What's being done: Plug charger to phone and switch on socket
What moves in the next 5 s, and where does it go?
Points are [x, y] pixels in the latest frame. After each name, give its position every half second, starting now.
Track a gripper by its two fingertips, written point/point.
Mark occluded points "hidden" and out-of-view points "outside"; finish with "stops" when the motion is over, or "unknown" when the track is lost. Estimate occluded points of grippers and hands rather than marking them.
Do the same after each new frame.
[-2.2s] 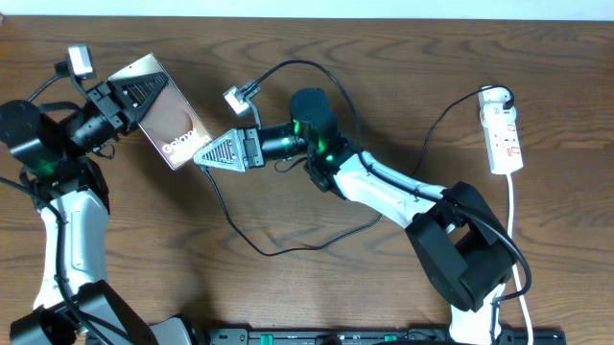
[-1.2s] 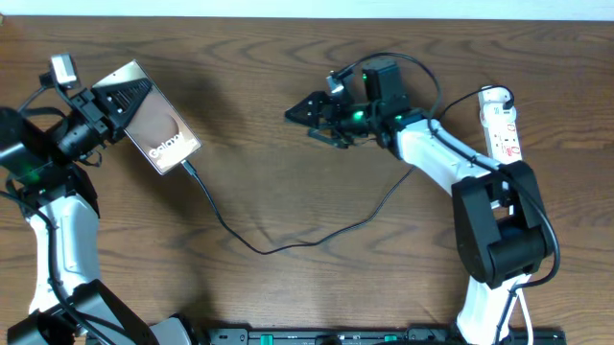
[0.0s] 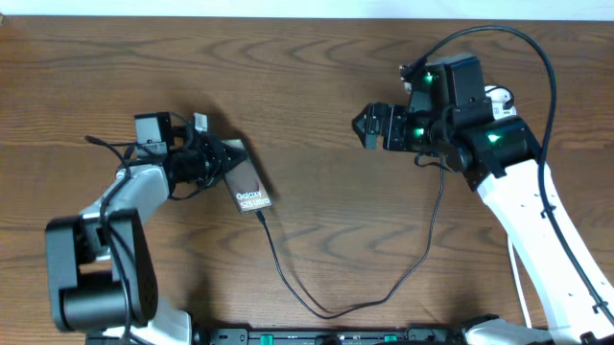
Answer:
Galaxy smartphone: [242, 175] [242, 183] [242, 188] [243, 194] [239, 198] [235, 199] [232, 202] [238, 199] [245, 196] stops
robot's left gripper: [244, 157]/[245, 156] [245, 171]/[246, 170] [243, 174]/[246, 171] [241, 174]/[251, 162] [236, 180]/[252, 161] [229, 185]/[249, 163] [219, 191]/[245, 165] [217, 192]/[244, 166] [204, 197]/[234, 171] [171, 193]/[212, 171] [199, 160]/[248, 159]
robot's right gripper: [356, 124]/[401, 129] [359, 129]/[405, 133] [359, 129]/[405, 133] [359, 129]/[405, 133] [359, 129]/[405, 133] [360, 130]/[405, 134] [360, 130]/[405, 134] [360, 130]/[405, 134] [360, 131]/[406, 135] [361, 134]/[406, 139] [362, 140]/[408, 145]

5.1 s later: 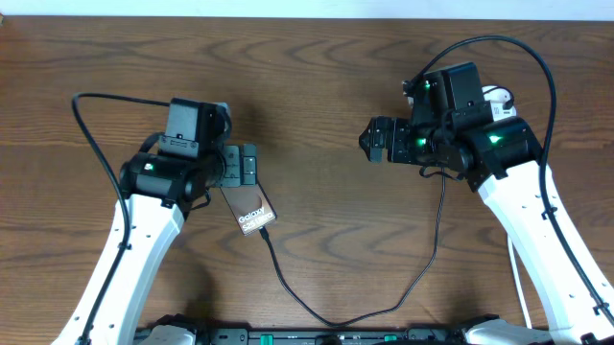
robot's left gripper: [203, 159]/[252, 160] [201, 151]/[251, 153] [202, 142]/[252, 145] [203, 138]/[253, 142] stops
robot's right gripper: [362, 140]/[408, 145] [367, 138]/[413, 143] [392, 128]/[437, 136] [444, 119]/[485, 133] [466, 121]/[508, 136] [517, 101]/[557, 120] [501, 117]/[535, 132] [490, 114]/[522, 125] [481, 112]/[511, 123] [480, 112]/[510, 124] [517, 107]/[556, 127]

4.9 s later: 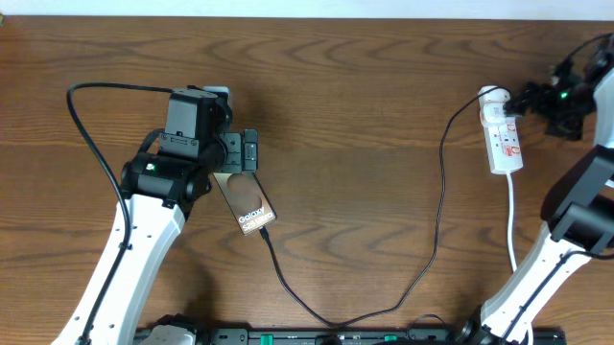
robot's left gripper: [203, 137]/[253, 140] [203, 137]/[253, 140] [203, 137]/[253, 140] [202, 137]/[252, 140] [176, 145]/[233, 149] [132, 141]/[197, 143] [156, 177]/[211, 181] [162, 196]/[212, 196] stops
robot's right gripper: [509, 112]/[547, 130] [556, 79]/[607, 101] [566, 74]/outside [566, 74]/outside [566, 74]/outside [566, 74]/outside [566, 74]/outside [566, 74]/outside [566, 74]/outside [566, 75]/outside [569, 72]/outside

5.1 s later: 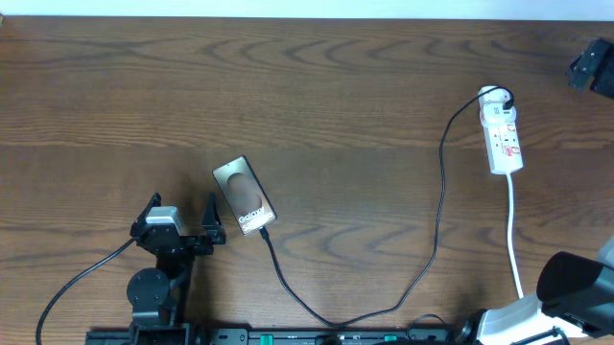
robot's right gripper: [573, 66]/outside [521, 42]/[579, 50] [489, 95]/[545, 100] [476, 144]/[531, 148] [459, 186]/[510, 189] [462, 195]/[513, 202] [466, 193]/[519, 200] stops

